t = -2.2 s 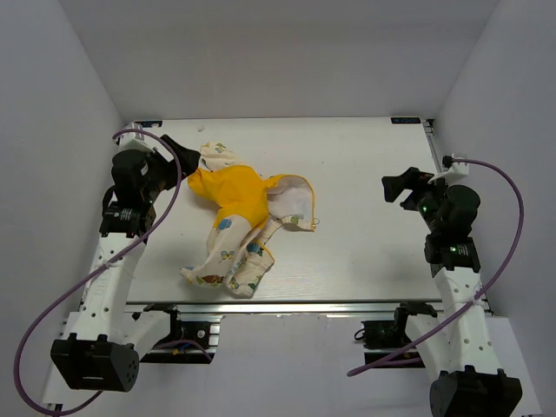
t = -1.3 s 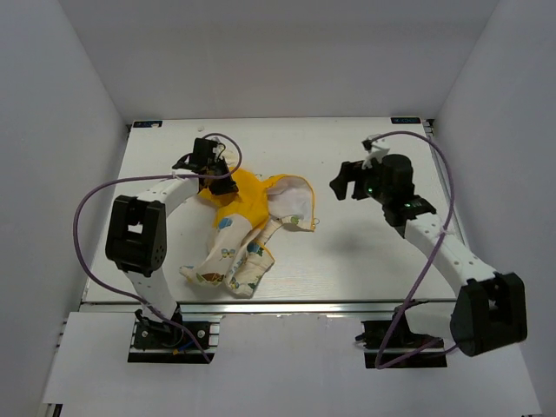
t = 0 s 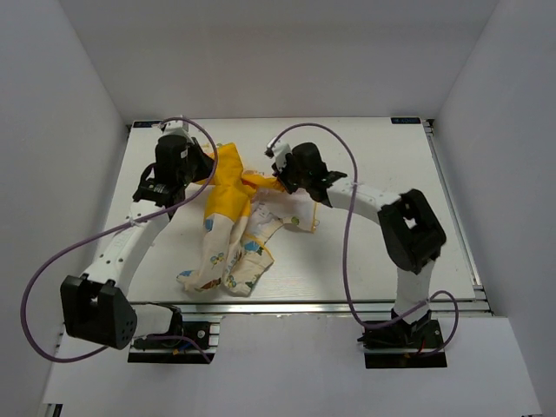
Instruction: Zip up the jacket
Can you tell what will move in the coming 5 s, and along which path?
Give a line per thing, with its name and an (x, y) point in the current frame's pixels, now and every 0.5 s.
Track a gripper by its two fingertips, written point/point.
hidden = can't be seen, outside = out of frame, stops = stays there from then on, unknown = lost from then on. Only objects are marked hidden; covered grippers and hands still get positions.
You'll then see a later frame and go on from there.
yellow and patterned cream jacket: (242, 222) (244, 196) (268, 198) (280, 216) (286, 228) (286, 228) (288, 223) (303, 192) (307, 160) (296, 207) (294, 213)
robot's left gripper: (211, 160)/(211, 160) (229, 133)/(229, 133) (257, 115)/(257, 115) (265, 141)/(266, 140) (255, 171)/(255, 164) (248, 155)/(270, 152) (259, 185)/(259, 185) (262, 135)/(262, 135) (263, 137)/(263, 137) (271, 142)/(275, 143) (242, 137)/(261, 138)
robot's right gripper: (278, 179)/(278, 179) (332, 142)/(332, 142) (350, 161)/(350, 161) (328, 170)/(348, 163) (309, 189)/(333, 182) (298, 192)/(321, 189) (310, 190)/(310, 190) (355, 141)/(355, 141) (385, 143)/(385, 143) (333, 151)/(333, 151) (312, 172)/(337, 170)

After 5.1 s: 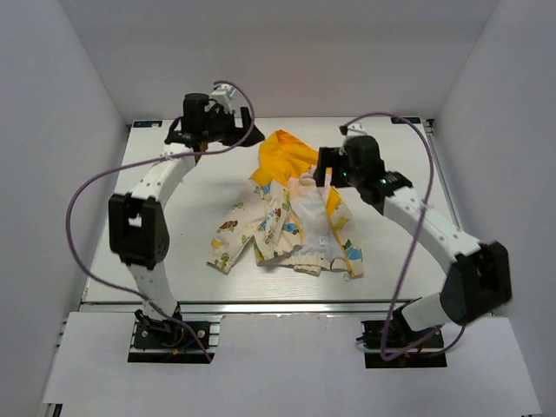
yellow and patterned cream jacket: (294, 213) (294, 213) (294, 196) (294, 186) (294, 193) stops
robot's left gripper: (245, 136)/(265, 138) (272, 226)/(293, 231) (271, 212)/(283, 211) (262, 198)/(282, 198) (272, 213)/(292, 216) (303, 221)/(320, 225) (307, 223)/(321, 227) (309, 221)/(322, 225) (311, 218)/(324, 222) (297, 213)/(317, 219) (274, 215)/(295, 221)
robot's right gripper: (315, 175)/(340, 174) (338, 247)/(360, 249) (351, 229)/(351, 229) (341, 216)/(341, 216) (312, 243)/(324, 240) (324, 261)/(345, 257) (319, 259)/(332, 257) (320, 261)/(330, 260) (322, 261)/(329, 261) (330, 256)/(330, 256) (330, 248)/(330, 248)

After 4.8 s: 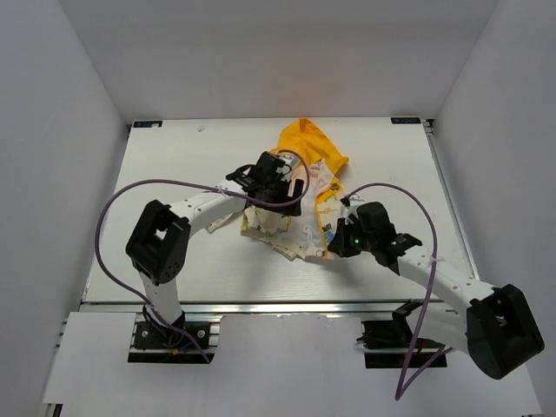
robot's left gripper: (277, 208)/(300, 213) (273, 225)/(290, 229) (271, 226)/(288, 230) (268, 220)/(285, 224) (274, 219)/(290, 222) (280, 224)/(280, 224) (278, 209)/(278, 209) (268, 235)/(273, 236) (263, 239)/(279, 242) (269, 243)/(270, 243) (277, 223)/(277, 223)
robot's right gripper: (329, 247)/(329, 247) (331, 247)/(331, 247) (331, 247)/(331, 247) (332, 249)/(332, 249) (333, 249)/(333, 249) (334, 249)/(334, 249) (334, 249)/(334, 249) (335, 250)/(335, 250) (335, 250)/(335, 250) (336, 250)/(336, 250) (325, 231)/(325, 231)

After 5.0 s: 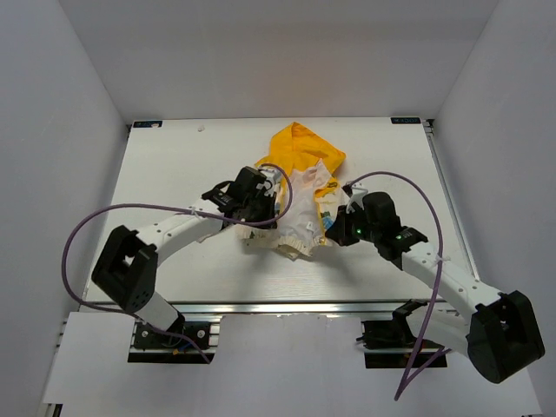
yellow and patterned cream jacket: (291, 195) (288, 200) (288, 201) (291, 203) (294, 207) (295, 209) (297, 213) (300, 217) stops
robot's left gripper: (276, 226)/(276, 226) (298, 202)/(298, 202) (303, 203)/(303, 203) (305, 205)/(305, 205) (305, 193)/(305, 193) (311, 193)/(311, 193) (310, 193)/(310, 193) (305, 222)/(305, 222) stops
robot's right gripper: (326, 233)/(326, 233) (309, 209)/(309, 209) (306, 194)/(306, 194) (316, 195)/(316, 195) (319, 202)/(319, 202) (317, 205)/(317, 205) (320, 213)/(323, 211) (331, 263)/(340, 263) (331, 259)/(344, 256) (322, 269)/(334, 264) (320, 266)/(328, 263)

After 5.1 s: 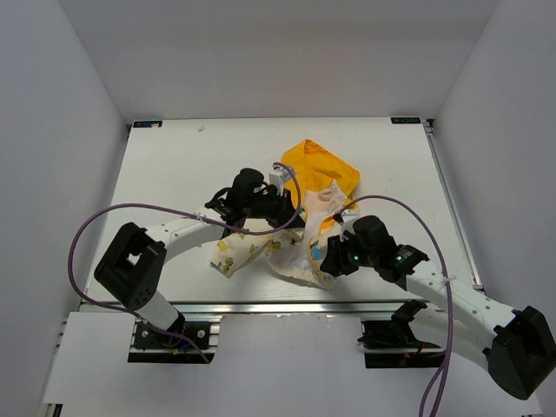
robot's left gripper: (304, 223)/(304, 223) (303, 223)/(303, 223) (300, 221)/(300, 221) (295, 203)/(295, 203) (296, 205)/(296, 205) (297, 210)/(297, 210) (294, 198)/(294, 198) (300, 191)/(300, 191) (303, 197)/(303, 197) (305, 204)/(305, 204) (305, 206)/(305, 206)
robot's right gripper: (320, 268)/(327, 265) (320, 271)/(325, 269) (310, 257)/(310, 257) (303, 216)/(303, 216) (306, 209)/(306, 209) (310, 199)/(310, 199) (321, 206)/(321, 206) (316, 217)/(316, 217) stops

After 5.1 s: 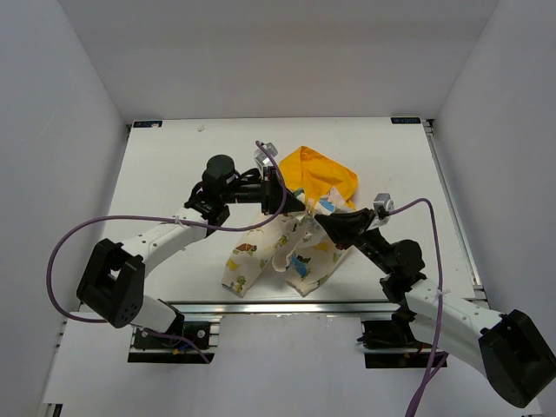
robot's left gripper: (305, 206)/(305, 206) (305, 206)/(305, 207) (305, 206)/(305, 207) (306, 205)/(306, 205) (307, 205)/(307, 206) (308, 208)/(311, 215) (304, 204)/(310, 214) (306, 206)/(308, 208) (308, 207)/(308, 208) (306, 214)/(307, 214) (305, 219)/(305, 219)

